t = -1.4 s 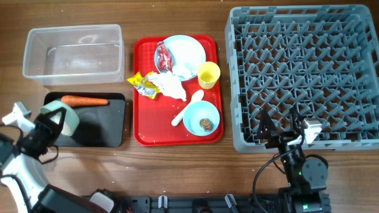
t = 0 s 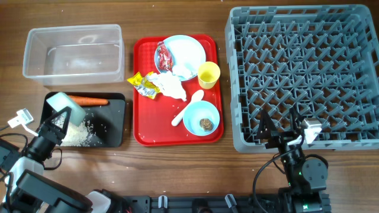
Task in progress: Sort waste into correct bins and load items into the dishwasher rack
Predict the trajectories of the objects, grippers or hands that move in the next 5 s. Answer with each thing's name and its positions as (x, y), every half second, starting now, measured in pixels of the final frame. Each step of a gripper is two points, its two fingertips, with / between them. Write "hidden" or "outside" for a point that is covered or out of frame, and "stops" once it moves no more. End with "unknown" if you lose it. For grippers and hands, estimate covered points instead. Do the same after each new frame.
mint green bowl: (66, 108) (63, 109) (60, 110) (58, 110) (56, 108) (56, 109) (61, 108) (89, 92) (117, 77) hidden hidden
robot's left gripper: (70, 109)/(70, 109) (65, 111)/(65, 111) (61, 110)/(61, 110) (59, 110)/(59, 110) (57, 108)/(57, 108) (55, 108)/(55, 108) (51, 107)/(51, 107) (67, 85)/(67, 85) (119, 71)/(119, 71) (159, 85)/(159, 85) (165, 107)/(166, 106)

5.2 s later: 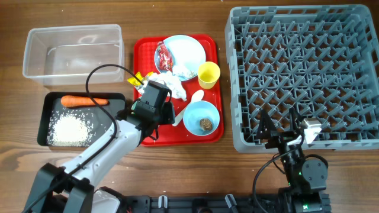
robot's left gripper: (165, 110)/(166, 110) (164, 109)/(167, 109) (160, 104)/(162, 104) (158, 112)/(158, 112) (163, 114)/(163, 114) (166, 119)/(166, 119) (171, 102)/(172, 102) (168, 102)/(189, 103) (166, 89)/(185, 90) (146, 64)/(170, 62) (135, 73)/(155, 68)

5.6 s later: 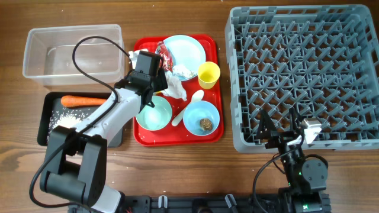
yellow foil wrapper: (144, 85) (144, 85) (144, 85) (144, 85) (143, 84) (141, 69) (133, 52) (86, 45) (92, 64) hidden hidden
robot's left gripper: (137, 80)/(158, 76) (135, 81)/(155, 77) (136, 80)/(153, 76) (133, 81)/(147, 78) (138, 80)/(138, 80) (135, 69)/(135, 69) (117, 40)/(117, 40) (71, 39)/(71, 39) (65, 58)/(81, 47) (82, 58)/(88, 55) (94, 56)/(96, 55)

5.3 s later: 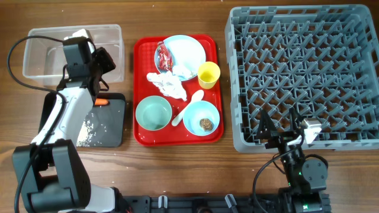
robot's left gripper: (102, 56)/(103, 56) (109, 60)/(110, 60) (115, 62)/(115, 62) (115, 65)/(115, 65) (116, 69)/(116, 69) (118, 64)/(118, 64) (116, 53)/(116, 53) (152, 59)/(155, 59) (169, 77)/(185, 78) (167, 69)/(185, 67) (169, 88)/(184, 85)

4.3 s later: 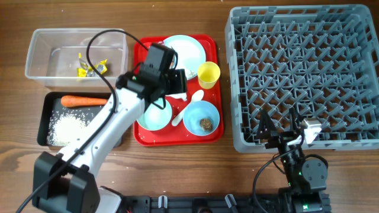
crumpled white napkin: (168, 85) (168, 85) (168, 85) (168, 80) hidden hidden hidden (72, 72) stops
robot's left gripper: (166, 81)/(184, 79) (168, 81)/(183, 78) (171, 91)/(183, 89) (176, 91)/(176, 91) (152, 60)/(152, 60) (82, 44)/(82, 44) (67, 66)/(82, 52) (74, 45)/(92, 29) (168, 53)/(190, 49) (169, 56)/(189, 53) (160, 55)/(176, 51)

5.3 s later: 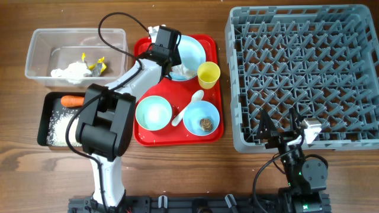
robot's left gripper: (160, 55)/(173, 52) (163, 56)/(171, 55) (167, 58)/(168, 58) (165, 40)/(165, 40) (137, 32)/(137, 32) (120, 36)/(120, 36) (141, 76)/(152, 73) (144, 87)/(157, 82) (145, 89)/(158, 83) (149, 90)/(156, 86) (153, 84)/(153, 84)

